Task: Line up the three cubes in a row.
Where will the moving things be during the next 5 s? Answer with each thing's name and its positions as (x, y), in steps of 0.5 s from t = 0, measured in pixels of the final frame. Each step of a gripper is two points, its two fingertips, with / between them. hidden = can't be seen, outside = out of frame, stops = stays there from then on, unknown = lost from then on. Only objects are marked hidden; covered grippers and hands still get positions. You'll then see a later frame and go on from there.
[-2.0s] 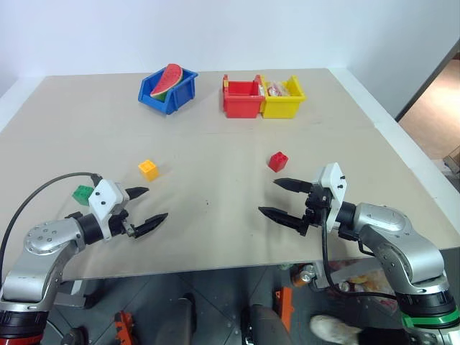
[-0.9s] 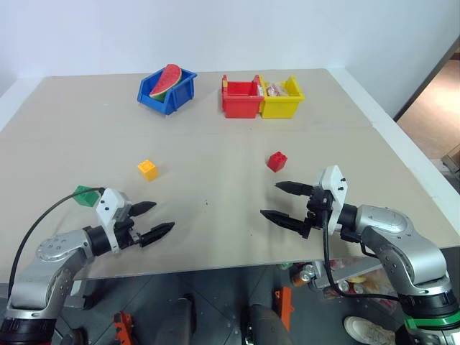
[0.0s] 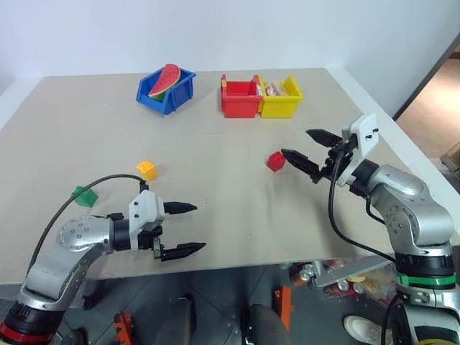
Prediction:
red toy brick: (276, 162) (274, 161) (273, 161) (272, 160) (241, 161) (236, 176) (231, 190) (228, 196) stops
green toy brick: (85, 196) (83, 197) (81, 197) (80, 198) (74, 200) stops
yellow toy brick: (147, 170) (145, 170) (144, 170) (143, 170) (137, 171) stops
left gripper: (198, 208)/(206, 244) (198, 188)/(211, 217) (194, 188)/(208, 216) (191, 183)/(207, 211) (175, 191)/(193, 218) (169, 190)/(188, 216) (163, 189)/(182, 215) (150, 183)/(172, 207) (86, 175)/(119, 186) (41, 187)/(78, 187) (53, 195)/(83, 194)
right gripper: (305, 131)/(281, 149) (284, 133)/(262, 149) (279, 147)/(259, 160) (275, 153)/(262, 162) (241, 154)/(232, 169) (235, 167)/(228, 184) (228, 181)/(223, 200) (220, 175)/(220, 203) (211, 151)/(208, 181) (203, 158)/(199, 191) (207, 155)/(202, 188)

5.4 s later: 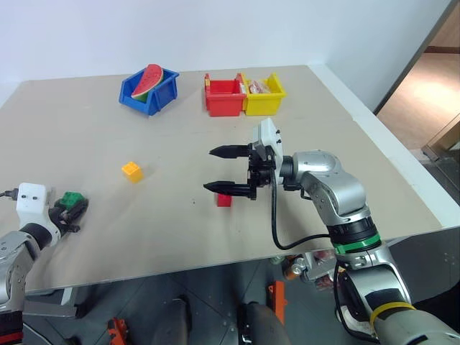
green toy brick: (72, 202) (123, 200) (184, 196) (193, 198) stops
yellow toy brick: (132, 172) (132, 172) (131, 172) (131, 172) (131, 172) (132, 171) (132, 171) (132, 171) (132, 171) (134, 170) (153, 196)
left gripper: (63, 201)/(87, 200) (118, 196)/(136, 202) (184, 188)/(193, 202) (194, 190)/(201, 206) (193, 186)/(200, 213) (150, 158)/(168, 182) (115, 147)/(140, 164) (121, 155)/(144, 170) (127, 164)/(148, 177) (130, 165)/(145, 174) (153, 188)/(163, 204)
right gripper: (209, 152)/(203, 185) (215, 151)/(209, 185) (221, 151)/(216, 185) (224, 152)/(218, 185) (224, 154)/(219, 187) (223, 156)/(219, 189) (226, 146)/(215, 174) (231, 145)/(218, 171) (233, 146)/(220, 174) (236, 147)/(223, 174) (237, 148)/(226, 176)

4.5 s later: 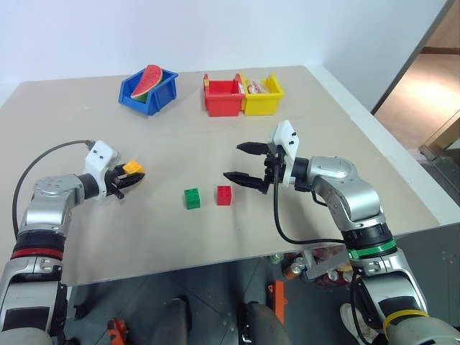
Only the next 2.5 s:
yellow toy brick: (134, 170) (153, 196) (154, 204) stops
left gripper: (130, 165)/(145, 174) (153, 188)/(163, 204) (154, 196)/(164, 213) (159, 196)/(167, 212) (160, 194)/(166, 220) (142, 172)/(152, 200)

